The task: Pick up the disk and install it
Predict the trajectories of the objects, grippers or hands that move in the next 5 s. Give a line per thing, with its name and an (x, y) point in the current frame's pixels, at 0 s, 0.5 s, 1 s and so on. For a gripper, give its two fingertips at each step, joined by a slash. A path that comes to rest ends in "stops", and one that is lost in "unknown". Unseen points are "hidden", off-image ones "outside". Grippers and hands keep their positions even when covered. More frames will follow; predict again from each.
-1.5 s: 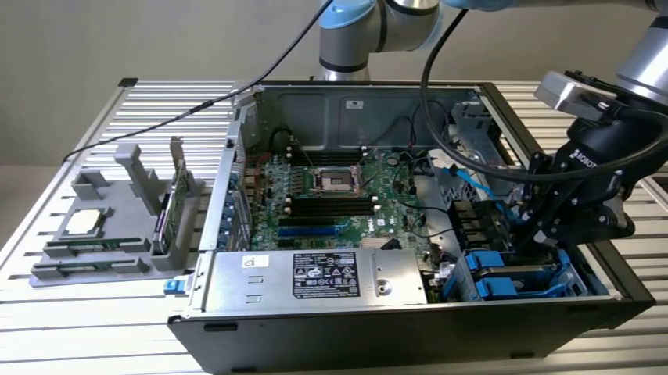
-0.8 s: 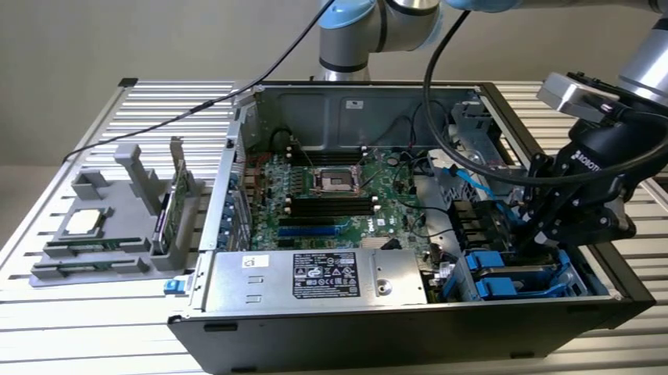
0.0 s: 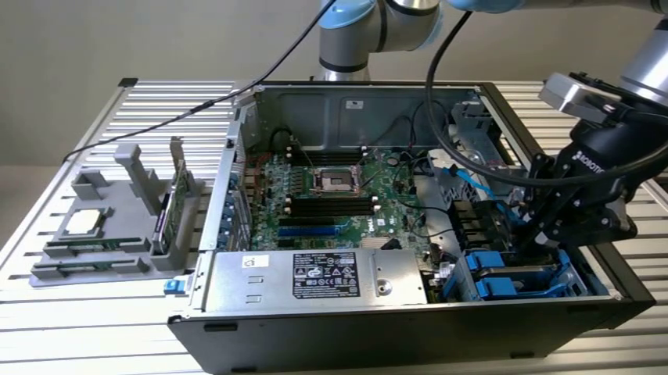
gripper: (521, 249)/(525, 253) (522, 249)/(525, 254) (523, 248)/(527, 253) (524, 248)/(527, 253) (524, 249)/(527, 254) (522, 247)/(528, 256) (520, 242)/(532, 260) (519, 239)/(534, 261) (521, 237)/(536, 259) (522, 237)/(537, 259) (525, 238)/(542, 260)

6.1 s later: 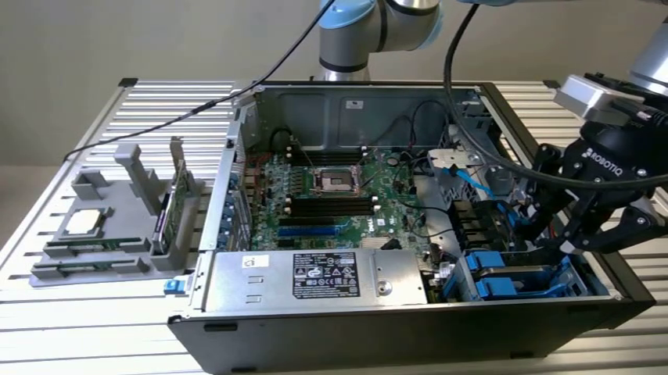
gripper: (528, 239)/(548, 262) (529, 239)/(550, 262) (530, 239)/(553, 262) (531, 240)/(556, 263) (533, 241)/(559, 263) (530, 236)/(556, 258) (525, 227)/(549, 250) (522, 221)/(546, 244) (523, 218)/(547, 241) stops

